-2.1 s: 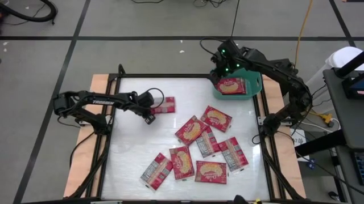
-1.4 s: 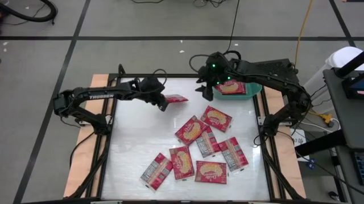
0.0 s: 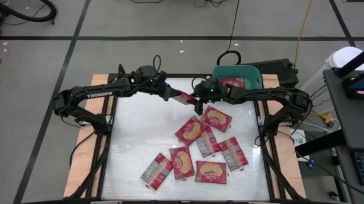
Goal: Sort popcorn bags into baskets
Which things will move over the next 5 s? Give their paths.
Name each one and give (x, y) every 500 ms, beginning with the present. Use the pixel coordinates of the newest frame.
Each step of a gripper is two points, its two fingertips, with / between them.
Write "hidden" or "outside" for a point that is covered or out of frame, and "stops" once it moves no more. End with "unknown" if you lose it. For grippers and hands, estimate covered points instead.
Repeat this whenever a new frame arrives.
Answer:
red popcorn bag: (183, 97) (184, 99) (193, 107) (196, 107) (196, 105) (195, 102) (195, 97) (194, 90) (193, 83) (194, 82) (199, 80)
robot's left gripper: (182, 94)/(182, 94) (178, 87)/(180, 90) (179, 85)/(182, 92) (187, 95)/(189, 102) (189, 96)/(189, 98) (188, 94)/(188, 95) (191, 95)/(191, 97) (189, 86)/(189, 87) (186, 79)/(186, 79) (187, 78)/(187, 78) (186, 76)/(187, 78)
robot's right gripper: (187, 101)/(188, 97) (189, 104)/(190, 103) (200, 110)/(200, 110) (202, 110)/(202, 109) (202, 109)/(202, 109) (202, 105)/(202, 105) (201, 104)/(201, 103) (204, 95)/(205, 93) (210, 85)/(212, 82) (209, 79)/(210, 77) (207, 78)/(207, 77)

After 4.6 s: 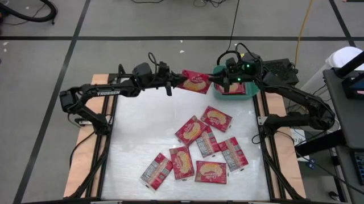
red popcorn bag: (194, 82) (201, 79) (208, 77) (219, 78) (233, 79) (231, 83) (230, 81) (229, 86) stops
robot's left gripper: (187, 78)/(187, 78) (186, 75)/(187, 77) (183, 72)/(185, 75) (182, 80)/(184, 82) (186, 91)/(187, 93) (188, 96)/(188, 98) (188, 98)/(189, 100) (188, 97)/(189, 99) (186, 100)/(187, 102) stops
robot's right gripper: (208, 78)/(209, 76) (208, 77)/(208, 77) (218, 75)/(218, 75) (232, 72)/(232, 72) (241, 74)/(241, 74) (237, 76)/(237, 76) (237, 73)/(238, 72) (237, 71)/(240, 69) (232, 79)/(234, 78) (236, 89)/(237, 89) (236, 88)/(237, 87)

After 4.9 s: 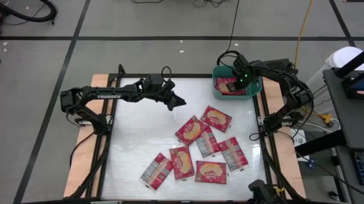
robot's left gripper: (184, 102)/(186, 104) (184, 104)/(185, 106) (172, 117)/(174, 119) (167, 123)/(170, 131) (174, 131)/(175, 139) (177, 133)/(178, 139) (181, 130)/(181, 130) (181, 128)/(181, 128) (182, 128)/(182, 128) (182, 127)/(182, 127) (180, 117)/(180, 118)
robot's right gripper: (236, 89)/(237, 88) (235, 82)/(236, 82) (229, 79)/(230, 78) (223, 88)/(224, 87) (220, 99)/(221, 99) (222, 102)/(223, 101) (219, 101)/(219, 100) (209, 119)/(211, 119) (205, 124)/(209, 122) (200, 128)/(202, 126) (200, 127)/(200, 127)

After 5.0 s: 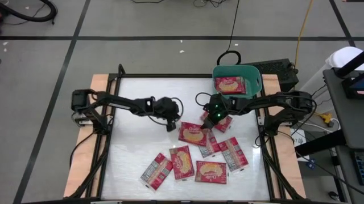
red popcorn bag: (193, 134) (200, 118) (209, 103) (216, 92) (222, 86) (228, 81) (233, 78) (233, 78) (231, 80) stops
robot's left gripper: (180, 117)/(180, 118) (173, 98)/(174, 100) (173, 96)/(174, 98) (174, 99)/(175, 101) (175, 103)/(176, 104) (175, 104)/(176, 106) (175, 104)/(176, 105) (174, 101)/(176, 103) (173, 98)/(174, 100) (173, 98)/(174, 100) (163, 108)/(164, 109)
robot's right gripper: (200, 127)/(200, 127) (206, 114)/(206, 114) (221, 97)/(221, 97) (229, 89)/(229, 89) (234, 80)/(234, 80) (244, 74)/(244, 74) (239, 72)/(239, 72) (237, 74)/(237, 74) (235, 68)/(239, 65) (227, 70)/(231, 68) (220, 75)/(223, 72)

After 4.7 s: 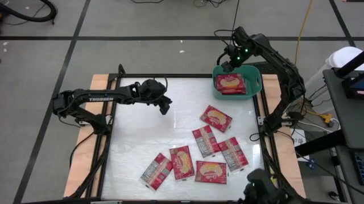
red popcorn bag: (182, 163) (182, 163) (182, 163) (183, 163) (185, 164) (187, 160) (188, 157) stops
robot's left gripper: (170, 101)/(172, 102) (160, 115)/(162, 116) (158, 134)/(164, 137) (161, 148)/(168, 152) (171, 150)/(176, 153) (184, 148)/(184, 148) (189, 142)/(189, 142) (190, 142)/(190, 142) (185, 146)/(186, 146) (180, 147)/(183, 150) (183, 143)/(185, 146)
robot's right gripper: (223, 71)/(227, 69) (219, 79)/(222, 75) (217, 90)/(220, 86) (222, 100)/(224, 96) (218, 104)/(220, 100) (217, 108)/(218, 104) (213, 117)/(214, 112) (200, 139)/(200, 133) (193, 144)/(193, 138) (193, 145)/(194, 139) (192, 147)/(192, 142)

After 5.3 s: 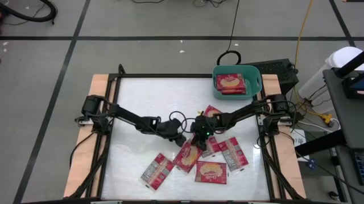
red popcorn bag: (188, 156) (188, 150) (189, 149) (186, 137) (179, 117) (178, 105) (178, 104) (180, 101) (197, 89) (220, 63) (230, 61)
robot's left gripper: (185, 139)/(186, 140) (181, 142)/(183, 144) (182, 145)/(186, 150) (184, 139)/(184, 139) (173, 111)/(173, 112) (173, 104)/(173, 105) (175, 102)/(175, 103) (176, 99)/(176, 101) (168, 93)/(168, 94) (164, 88)/(165, 89) (164, 87)/(164, 88)
robot's right gripper: (192, 144)/(192, 144) (191, 136)/(191, 136) (190, 135)/(190, 135) (193, 129)/(193, 129) (197, 106)/(198, 102) (184, 97)/(186, 92) (183, 103)/(183, 99) (185, 101)/(185, 101) (202, 89)/(202, 89) (224, 65)/(224, 65) (233, 63)/(233, 63)

